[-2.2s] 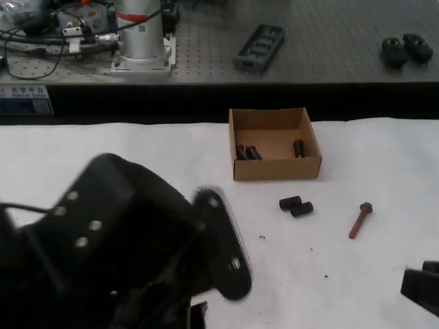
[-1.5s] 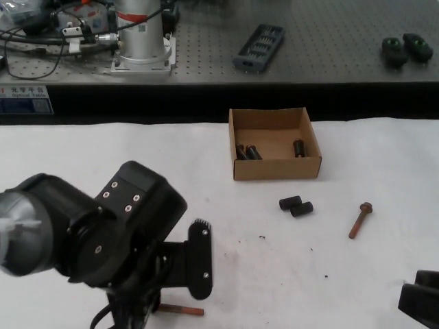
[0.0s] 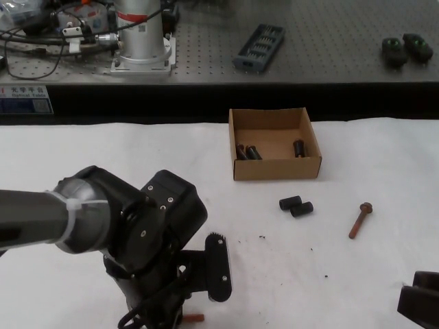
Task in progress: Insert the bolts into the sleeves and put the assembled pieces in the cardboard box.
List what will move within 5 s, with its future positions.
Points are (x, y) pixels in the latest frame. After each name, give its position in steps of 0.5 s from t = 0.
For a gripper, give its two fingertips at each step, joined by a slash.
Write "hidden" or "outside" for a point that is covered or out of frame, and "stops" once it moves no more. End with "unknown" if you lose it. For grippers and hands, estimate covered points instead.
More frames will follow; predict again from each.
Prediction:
rusty flange bolt: (176, 319) (183, 298) (199, 259) (204, 249) (202, 259) (204, 266) hidden hidden hidden hidden hidden
robot's left gripper: (167, 318)/(167, 327) (166, 313)/(167, 319) (210, 268)/(216, 270) (206, 255)/(212, 253) (196, 266)/(202, 264) (195, 281)/(218, 289) (182, 232)/(187, 257) (208, 232)/(193, 254) (230, 232)/(213, 250) (221, 256)/(202, 271) (219, 256)/(200, 270)

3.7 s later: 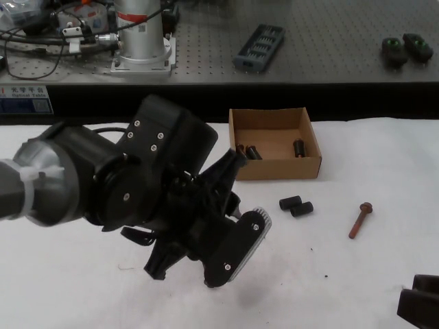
rusty flange bolt: hidden hidden hidden hidden hidden hidden (252, 204) (234, 215) (204, 232) (173, 249) (168, 249)
robot's left gripper: (230, 220)/(215, 241) (223, 242)/(205, 258) (221, 259)/(202, 273) (218, 262)/(199, 275) (207, 270)/(202, 273) (224, 257)/(223, 263) (234, 229)/(237, 234) (249, 199)/(254, 201) (195, 200)/(201, 203) (157, 257)/(163, 260) (165, 246)/(171, 249)
robot's right gripper: (410, 297)/(420, 287) (410, 297)/(420, 287) (410, 296)/(420, 286) (410, 298)/(420, 287) (410, 296)/(420, 286) (410, 296)/(420, 286) (415, 287)/(428, 279) outside (430, 229)/outside (388, 228)/(404, 208) (354, 203)/(357, 177)

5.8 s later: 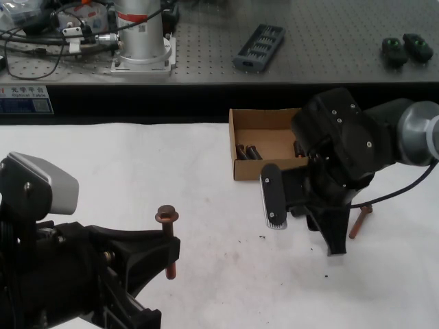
robot's right gripper: (318, 222)/(315, 198) (310, 231)/(307, 207) (312, 233)/(308, 212) (310, 227)/(306, 206) (314, 225)/(310, 206) (320, 237)/(319, 236) (304, 244)/(304, 241) (314, 228)/(315, 226) (312, 222)/(312, 220) (303, 224)/(304, 214) (293, 222)/(294, 211)

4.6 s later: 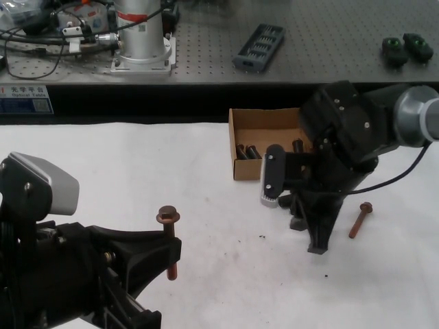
black sleeve: (289, 201) hidden hidden hidden (285, 194) (285, 194) (285, 194) (285, 194) (284, 193) hidden hidden
robot's right gripper: (296, 225)/(297, 215) (292, 222)/(293, 211) (267, 217)/(270, 208) (287, 225)/(290, 216) (306, 230)/(311, 218) (291, 196)/(294, 178) (289, 206)/(291, 189) (287, 202)/(289, 189) (288, 205)/(288, 195) (286, 216)/(286, 214) (285, 224)/(285, 221)

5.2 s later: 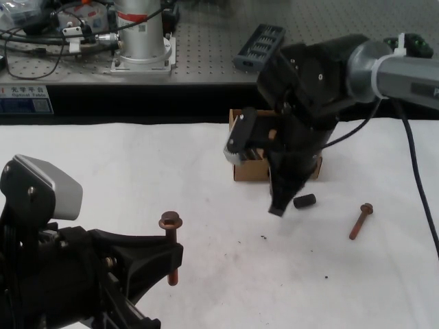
black sleeve: hidden hidden hidden (284, 191) (289, 201) (299, 210) stops
black sleeve: (305, 201) (305, 201) (305, 201) (305, 201) (307, 205) (315, 215) (315, 215) hidden hidden hidden hidden
robot's right gripper: (279, 188)/(280, 185) (274, 154)/(277, 153) (274, 170)/(276, 168) (286, 175)/(289, 174) (287, 191)/(290, 190) (286, 203)/(288, 202) (298, 199)/(307, 187) (310, 225)/(308, 210) (300, 217)/(295, 203) (302, 221)/(297, 207) (302, 217)/(297, 203)

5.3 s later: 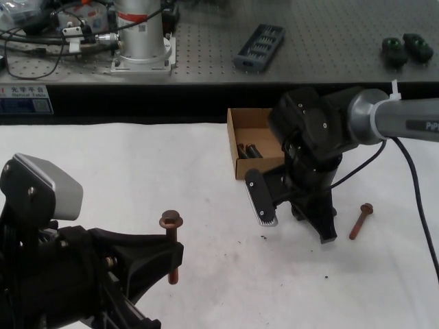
rusty flange bolt: (171, 245) (175, 251) (172, 257) (143, 264) (113, 271) (119, 270) (147, 264) (175, 259) (224, 275) (266, 284) (272, 270)
black sleeve: (301, 210) hidden hidden hidden (235, 247) (239, 259) (246, 277) (253, 296) (262, 304) (269, 305) (270, 305)
robot's left gripper: (165, 250)/(170, 254) (164, 252)/(170, 256) (171, 260)/(176, 264) (133, 257)/(138, 263) (99, 282)/(103, 289) (95, 275)/(99, 281) (90, 241)/(95, 248) (152, 251)/(155, 261) (237, 298)/(238, 309) (260, 286)/(262, 297) (259, 268)/(262, 277)
robot's right gripper: (304, 212)/(302, 206) (304, 214)/(302, 208) (280, 223)/(282, 217) (264, 236)/(269, 233) (243, 243)/(248, 241) (232, 219)/(238, 216) (261, 238)/(265, 233) (267, 282)/(269, 273) (263, 302)/(265, 291) (270, 305)/(273, 295) (270, 304)/(273, 293)

